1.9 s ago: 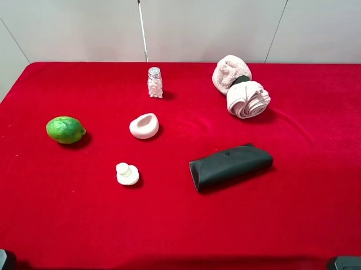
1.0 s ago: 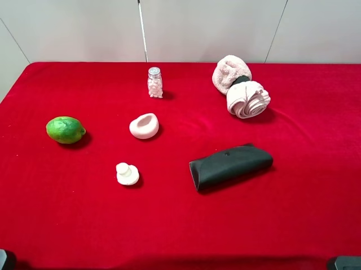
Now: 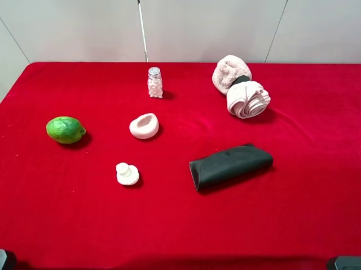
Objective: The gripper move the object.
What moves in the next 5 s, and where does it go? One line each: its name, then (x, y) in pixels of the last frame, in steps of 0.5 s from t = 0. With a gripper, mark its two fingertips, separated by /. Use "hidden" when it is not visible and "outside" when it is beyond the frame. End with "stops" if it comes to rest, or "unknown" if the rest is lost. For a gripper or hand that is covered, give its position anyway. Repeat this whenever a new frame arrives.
black robot gripper: outside outside outside outside (353, 90)/(360, 93) (336, 72)/(360, 72) (311, 55)/(353, 49) (281, 48)/(323, 39) (251, 45)/(286, 38) (235, 52)/(267, 45) (231, 63)/(262, 55)

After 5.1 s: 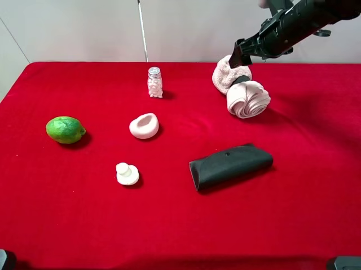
rolled pink towel with black band: (241, 87) (241, 87) (240, 87) (236, 88) (232, 89) (234, 88) (235, 89) (235, 87) (240, 71) (231, 56) (203, 54)
black robot gripper: (231, 66)/(261, 57) (231, 70)/(258, 62) (228, 80)/(253, 73) (223, 87)/(248, 80) (218, 93)/(244, 86) (221, 91)/(236, 87) (221, 91)/(235, 87) (221, 89)/(236, 85) (224, 74)/(239, 70) (213, 61)/(230, 57) (184, 61)/(204, 55)

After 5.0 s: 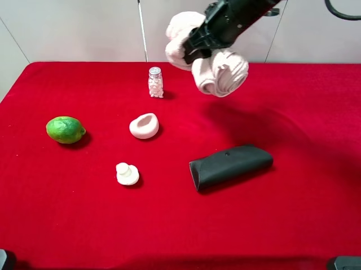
rolled pink towel with black band: (206, 54) (158, 53) (123, 71) (71, 83) (22, 96) (8, 116) (8, 136) (10, 149) (14, 159) (23, 171) (28, 175)
black robot gripper: (188, 61)/(208, 55) (140, 63)/(161, 55) (103, 82)/(127, 76) (44, 106)/(77, 94) (5, 122)/(21, 107) (0, 139)/(3, 123) (0, 157)/(0, 140) (0, 171)/(3, 158) (0, 179)/(9, 168) (0, 192)/(20, 179) (3, 197)/(25, 183)

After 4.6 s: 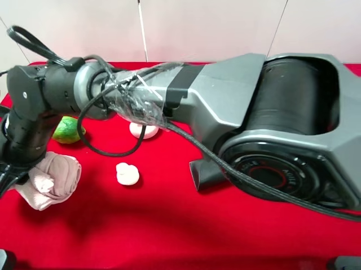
rolled pink towel with black band: (24, 173) (28, 175) (32, 178) (35, 181) (36, 182) (38, 183) stops
black robot gripper: (0, 194)/(21, 181) (3, 197)/(26, 183) (6, 200)/(30, 186) (9, 203)/(33, 189) (10, 205)/(34, 190) (12, 205)/(37, 192) (8, 204)/(35, 200) (7, 187)/(32, 182) (59, 147)/(80, 152) (109, 115)/(126, 120) (158, 118)/(168, 111)

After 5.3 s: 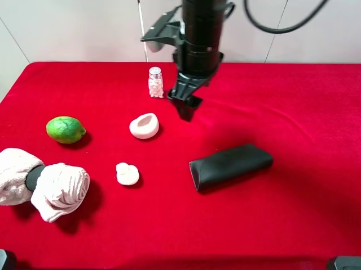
black robot gripper: (186, 119)/(192, 106) (220, 134)/(234, 122) (249, 149)/(270, 138) (278, 178)/(309, 177) (296, 201)/(329, 173) (304, 202)/(339, 159) (320, 193)/(351, 152) (333, 186)/(360, 146) outside outside outside

